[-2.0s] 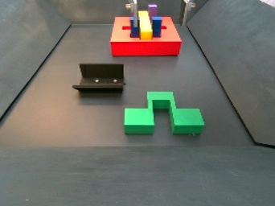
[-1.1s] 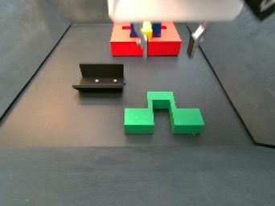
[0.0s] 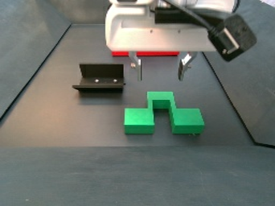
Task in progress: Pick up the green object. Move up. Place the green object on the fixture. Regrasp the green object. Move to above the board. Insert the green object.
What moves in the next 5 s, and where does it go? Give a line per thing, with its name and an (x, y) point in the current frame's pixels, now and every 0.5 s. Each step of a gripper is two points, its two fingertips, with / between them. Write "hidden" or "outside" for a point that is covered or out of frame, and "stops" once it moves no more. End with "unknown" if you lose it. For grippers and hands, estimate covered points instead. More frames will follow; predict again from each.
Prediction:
green arch-shaped block: (163, 115) (163, 115) (163, 115) (163, 115) (163, 115) (164, 115) (166, 115) (168, 114) (169, 109) (170, 92) (168, 70)
gripper: (139, 77)/(177, 78) (140, 88)/(176, 88) (142, 94)/(177, 93) (143, 95)/(177, 95) (143, 98)/(177, 98) (152, 100)/(167, 100) (154, 100)/(169, 100) (155, 99)/(170, 99) (155, 92)/(170, 92) (155, 79)/(172, 79) (154, 58)/(171, 58)

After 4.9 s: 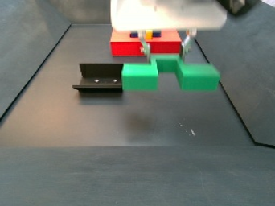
green arch-shaped block: (170, 74) (160, 53) (139, 36) (118, 23) (104, 20) (95, 18) (87, 19) (84, 19) (84, 20) (84, 23) (84, 27)
gripper: (154, 64)/(171, 63) (145, 42)/(164, 42) (129, 19)/(149, 21) (115, 5)/(134, 8) (101, 1)/(119, 4) (87, 0)/(104, 2) (78, 1)/(96, 1) (74, 3)/(91, 3) outside outside (74, 6)/(90, 5)

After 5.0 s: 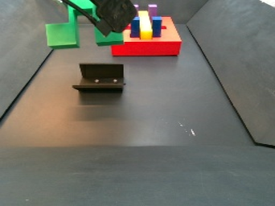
green arch-shaped block: (84, 27) (86, 47) (84, 50) (86, 60) (88, 63) (94, 69) (96, 70) stops
gripper: (74, 6)/(90, 5) (75, 28)/(90, 26) (74, 33)/(89, 32) (76, 39)/(91, 39) (80, 46)/(95, 46) (89, 53)/(103, 53) (81, 53)/(112, 53) (82, 54)/(113, 53) (82, 53)/(113, 52) (76, 32)/(110, 31) (71, 8)/(107, 7)

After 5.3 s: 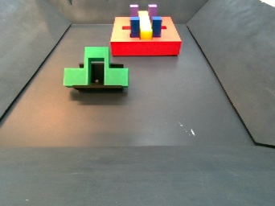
gripper: outside outside outside outside outside outside outside (57, 3)/(96, 8) (66, 15)/(102, 19) (72, 23)/(106, 24) (75, 32)/(106, 30)

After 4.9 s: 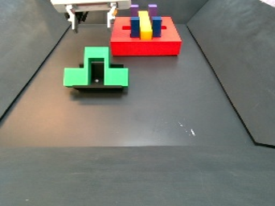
gripper: (75, 31)/(107, 29) (72, 36)/(103, 34) (76, 39)/(107, 37) (76, 44)/(107, 42) (80, 48)/(109, 45) (79, 52)/(108, 49) (79, 57)/(107, 53) (78, 60)/(107, 56) (86, 58)/(99, 57) stops

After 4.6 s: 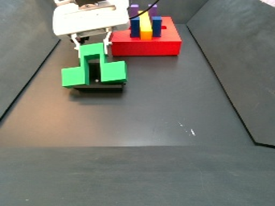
green arch-shaped block: (94, 68) (94, 68) (85, 39) (77, 9) hidden hidden hidden hidden hidden (142, 1) (144, 3)
gripper: (87, 57)/(100, 56) (87, 58)/(100, 56) (81, 47)/(94, 45) outside outside outside outside outside outside outside outside

